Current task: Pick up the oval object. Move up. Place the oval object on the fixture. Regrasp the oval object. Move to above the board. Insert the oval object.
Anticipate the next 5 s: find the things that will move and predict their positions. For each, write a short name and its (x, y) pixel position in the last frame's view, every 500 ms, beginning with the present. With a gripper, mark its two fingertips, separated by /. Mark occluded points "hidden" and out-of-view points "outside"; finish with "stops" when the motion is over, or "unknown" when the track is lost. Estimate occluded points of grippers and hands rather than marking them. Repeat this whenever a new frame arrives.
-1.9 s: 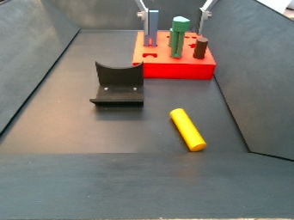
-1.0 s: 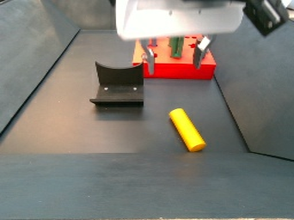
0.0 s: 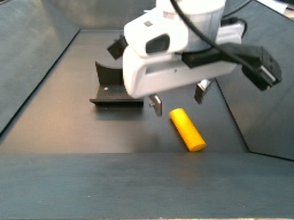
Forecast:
yellow oval peg: (187, 130) (187, 130) (187, 130) (188, 130) (189, 129) (187, 128) (189, 117) (192, 102) (197, 85) (187, 60) (163, 34)
gripper: (160, 112)/(195, 101) (163, 124)/(196, 112) (163, 129)/(196, 118) (173, 126)/(187, 121) (173, 123)/(188, 119) (172, 124)/(187, 120) (173, 112)/(188, 107) (173, 97)/(190, 93) (176, 80)/(194, 76) (181, 56)/(201, 53) (147, 29)/(166, 31)

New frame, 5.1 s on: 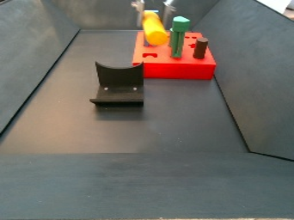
yellow oval peg: (154, 28) (139, 25) (127, 27) (118, 27) (119, 43) (120, 59) (120, 76) (119, 80) stops
gripper: (141, 25)/(160, 27) (128, 21)/(146, 23) (117, 22)/(135, 23) (109, 21)/(126, 21) (109, 20)/(127, 20) (111, 44)/(127, 43) (111, 69)/(126, 68) (105, 74)/(132, 73) (98, 57)/(133, 56) (94, 34)/(132, 32) (96, 7)/(134, 3)

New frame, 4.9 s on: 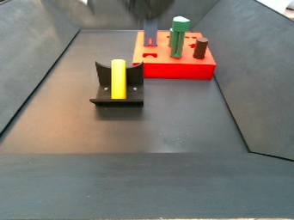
yellow oval peg: (119, 80) (119, 80) (119, 80) (119, 80) (119, 80) (119, 80) (119, 80) (119, 80) (119, 79) (118, 73) (113, 50)
gripper: (95, 10)/(133, 7) (96, 8)/(134, 4) (97, 10)/(135, 4) (96, 11)/(135, 5) (96, 8)/(136, 5) (96, 6)/(137, 3) (99, 24)/(138, 21) (103, 52)/(139, 50) (105, 72)/(138, 70) (111, 68)/(126, 67) (105, 44)/(122, 43)

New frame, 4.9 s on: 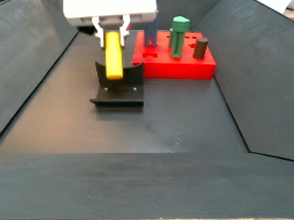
yellow oval peg: (114, 56) (110, 28) (107, 6) hidden hidden hidden hidden hidden (169, 1) (170, 6) (169, 14)
gripper: (106, 49)/(123, 48) (102, 22)/(120, 21) outside outside outside outside outside outside outside outside (162, 10)/(174, 10)

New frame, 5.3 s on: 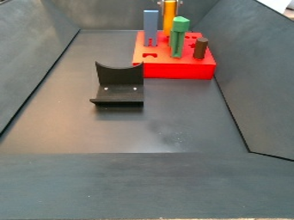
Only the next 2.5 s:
yellow oval peg: (169, 18) (169, 19) (172, 21) (174, 22) (174, 27) (173, 34)
gripper: (163, 13)/(175, 13) (162, 13)/(174, 13) (165, 15)/(176, 16) (169, 16)/(180, 17) (167, 22)/(178, 22) (166, 30)/(177, 30)

